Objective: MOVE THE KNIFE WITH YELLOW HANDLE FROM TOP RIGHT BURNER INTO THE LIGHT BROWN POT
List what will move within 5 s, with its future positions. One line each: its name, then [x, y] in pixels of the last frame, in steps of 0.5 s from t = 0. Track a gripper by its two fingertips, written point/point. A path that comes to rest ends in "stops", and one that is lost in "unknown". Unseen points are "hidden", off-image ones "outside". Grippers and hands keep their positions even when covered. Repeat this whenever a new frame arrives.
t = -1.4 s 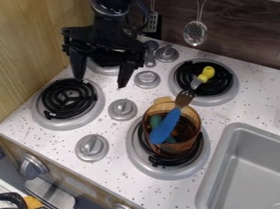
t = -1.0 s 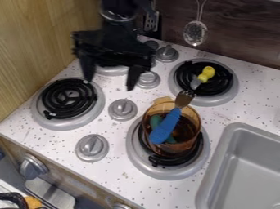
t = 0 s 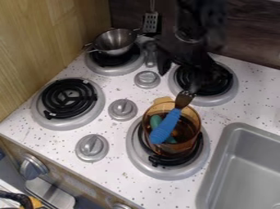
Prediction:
knife with yellow handle: [203, 77] [203, 77] [203, 77] [203, 77] [203, 77] [201, 76] [191, 73] [181, 70] [171, 67] [179, 91] [186, 111]
black robot gripper: [162, 75]/[196, 89] [185, 66]/[214, 81] [194, 65]/[221, 81] [194, 68]/[220, 83] [194, 71]/[220, 85] [192, 72]/[217, 86] [183, 70]/[206, 82] [174, 67]/[195, 78] [166, 65]/[184, 74] [173, 90]/[195, 99] [179, 110]/[201, 118]

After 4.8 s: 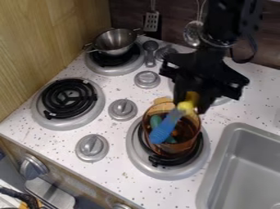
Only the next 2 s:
knife with yellow handle: [185, 106] [186, 118] [182, 132] [181, 134] [181, 134]
black robot gripper: [178, 106]/[201, 113] [179, 115]/[202, 124] [174, 120]/[199, 130] [164, 108]/[201, 121] [156, 93]/[194, 103]

